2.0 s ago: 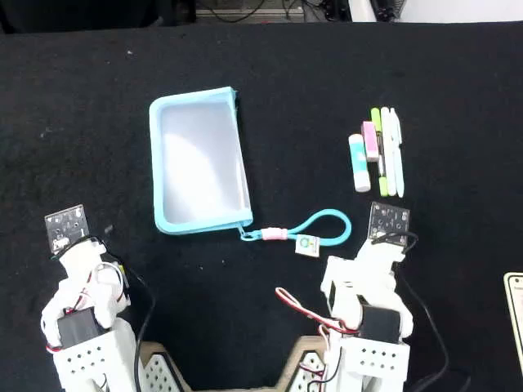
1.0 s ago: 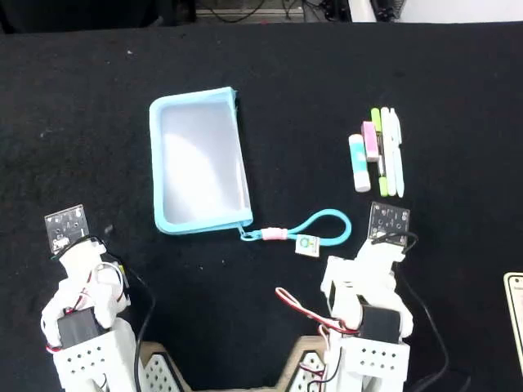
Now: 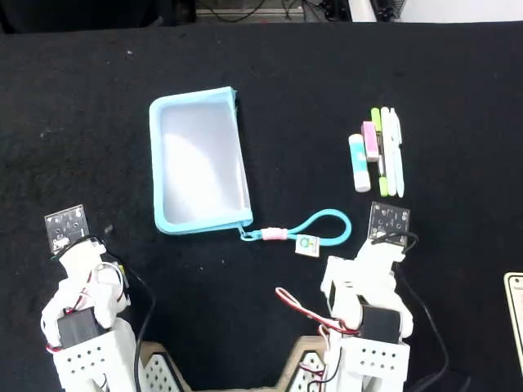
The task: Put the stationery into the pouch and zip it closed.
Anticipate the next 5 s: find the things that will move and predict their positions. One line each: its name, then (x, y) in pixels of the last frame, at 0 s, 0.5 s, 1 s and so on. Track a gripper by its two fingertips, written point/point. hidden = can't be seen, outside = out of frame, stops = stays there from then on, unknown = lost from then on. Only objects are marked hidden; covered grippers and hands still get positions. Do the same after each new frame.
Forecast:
translucent blue zipper pouch: (199, 162) (199, 162) (199, 162) (199, 162) (199, 162) (199, 162) (199, 162) (199, 162) (199, 162) (202, 163) (209, 166)
left gripper: (101, 276)/(110, 274) (101, 276)/(110, 274) (101, 276)/(110, 274) (106, 273)/(115, 270) (124, 261)/(133, 259) stops
right gripper: (353, 274)/(363, 276) (353, 274)/(363, 276) (351, 272)/(361, 275) (339, 266)/(350, 265) (319, 255)/(337, 246) (328, 242)/(358, 226) (316, 234)/(345, 218) (276, 239)/(300, 220) (269, 247)/(288, 225) (276, 245)/(284, 235) (293, 256)/(301, 247)

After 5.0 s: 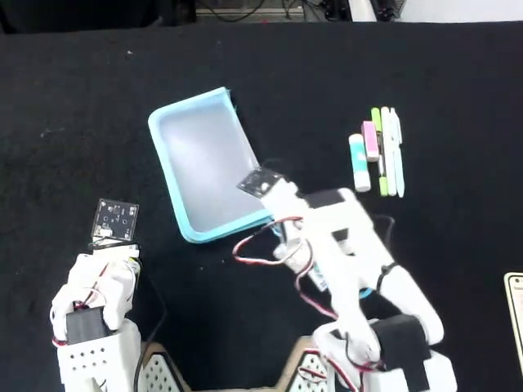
translucent blue zipper pouch: (209, 166) (209, 166) (209, 166) (211, 167) (217, 173) (216, 173) (208, 166) (171, 142) (162, 167) (164, 173) (168, 171)
left gripper: (122, 261)/(132, 261) (122, 261)/(132, 261) (119, 254)/(129, 254) (92, 166)/(108, 163) (127, 175)/(142, 174) (131, 178)/(145, 176) (147, 179)/(161, 179) (159, 184)/(173, 185) (165, 194)/(179, 195) (150, 196)/(165, 198) (131, 197)/(145, 198)
right gripper: (293, 256)/(301, 247) (284, 244)/(292, 235) (292, 247)/(300, 238) (294, 237)/(303, 228) (297, 252)/(306, 244) (296, 249)/(305, 241) (280, 221)/(290, 212) (217, 188)/(231, 176) (190, 201)/(203, 189) (196, 205)/(208, 193) (208, 204)/(220, 193)

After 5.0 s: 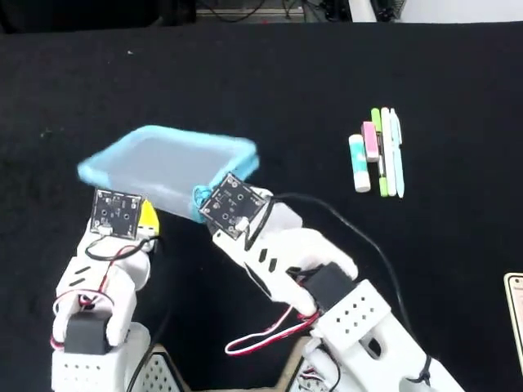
left gripper: (131, 197)/(145, 198) (142, 201)/(156, 203) (127, 201)/(143, 203) (149, 211)/(184, 223) (163, 209)/(195, 224) (151, 203)/(175, 214) (133, 196)/(151, 204) (116, 189)/(127, 193) (102, 178)/(111, 180) (108, 170)/(117, 171) (114, 163)/(123, 163)
right gripper: (208, 204)/(220, 193) (200, 211)/(211, 199) (200, 218)/(212, 206) (199, 218)/(211, 207) (199, 218)/(210, 207) (215, 206)/(227, 195) (235, 192)/(247, 181) (255, 177)/(268, 166) (253, 169)/(266, 158) (253, 165)/(267, 155) (254, 161)/(268, 151)

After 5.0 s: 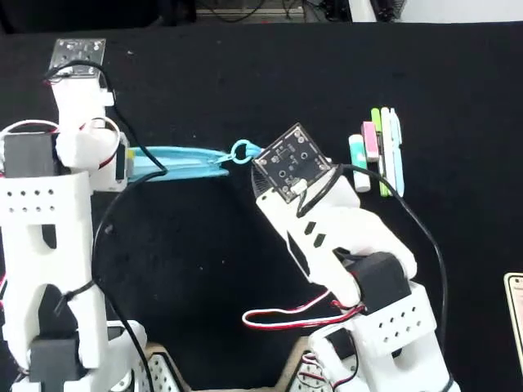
translucent blue zipper pouch: (168, 164) (196, 156) (199, 158) (199, 158) (199, 150) (199, 150) (199, 150) (199, 149) stops
teal and white glue stick: (360, 163) (360, 163) (360, 163) hidden hidden hidden (357, 165) (350, 171) (351, 215) (352, 239) (351, 235)
left gripper: (114, 163)/(123, 163) (136, 160)/(145, 160) (142, 162)/(151, 162) (146, 164)/(155, 164) stops
right gripper: (254, 161)/(268, 151) (272, 146)/(290, 131) (274, 171)/(293, 156) (293, 181)/(337, 162) (340, 167)/(374, 165) (343, 163)/(371, 162) (345, 159)/(368, 158) (339, 166)/(360, 163) (340, 209)/(359, 203) (342, 234)/(360, 229) (341, 229)/(360, 224)

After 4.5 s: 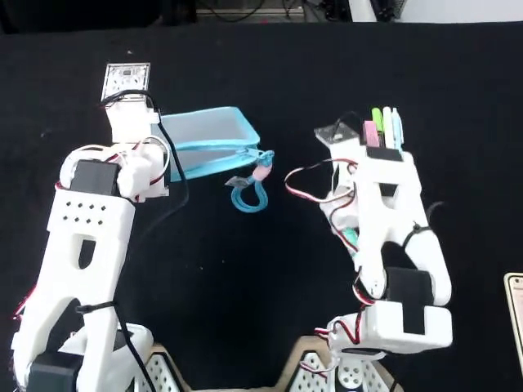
teal and white glue stick: (352, 239) (351, 235) (350, 231) (351, 226) (353, 218) (355, 210) (322, 191) (264, 162) (216, 141) (205, 149) (194, 156)
right gripper: (342, 234)/(360, 229) (341, 229)/(360, 224) (340, 224)/(359, 220) (341, 217)/(360, 214) (343, 210)/(362, 207) (346, 202)/(365, 199) (310, 183)/(331, 177) (250, 156)/(273, 145) (199, 136)/(224, 121) (187, 145)/(213, 128) (176, 153)/(201, 135)

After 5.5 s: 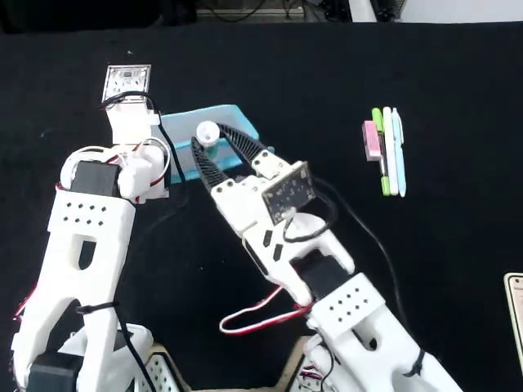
teal and white glue stick: (209, 141) (221, 167) (214, 173) (202, 169) hidden hidden hidden hidden hidden hidden hidden
pink eraser: (372, 140) (372, 140) (372, 140) (372, 140) (372, 140) (372, 140) (372, 140) (372, 140) (367, 141) (347, 146) (336, 164)
green pen: (382, 152) (382, 152) (382, 152) (382, 152) (382, 152) (382, 152) (382, 152) hidden (378, 152) (365, 154) (365, 154)
right gripper: (193, 138)/(217, 124) (209, 167)/(230, 153) (206, 177)/(224, 163) (223, 173)/(242, 161) (297, 174)/(320, 169) (372, 175)/(398, 176) (376, 162)/(400, 166) (369, 139)/(392, 142) (358, 137)/(379, 139) (339, 141)/(357, 141) (328, 158)/(345, 157)

